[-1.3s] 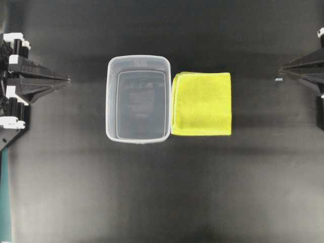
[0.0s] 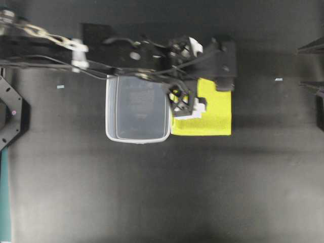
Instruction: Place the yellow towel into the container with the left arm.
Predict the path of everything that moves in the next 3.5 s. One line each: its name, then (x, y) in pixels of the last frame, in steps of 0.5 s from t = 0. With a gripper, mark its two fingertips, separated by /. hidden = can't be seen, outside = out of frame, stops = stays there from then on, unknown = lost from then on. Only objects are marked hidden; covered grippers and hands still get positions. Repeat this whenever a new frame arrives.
yellow towel: (202, 104) (201, 99) (200, 93) (198, 88) (156, 93) (139, 97) (140, 100) (140, 103)
left gripper: (210, 63)/(209, 95) (210, 68)/(208, 90) (209, 72)/(208, 85) (209, 76)/(208, 81) (165, 78)/(165, 82) (139, 76)/(139, 86) (127, 70)/(127, 90) (115, 65)/(114, 95)

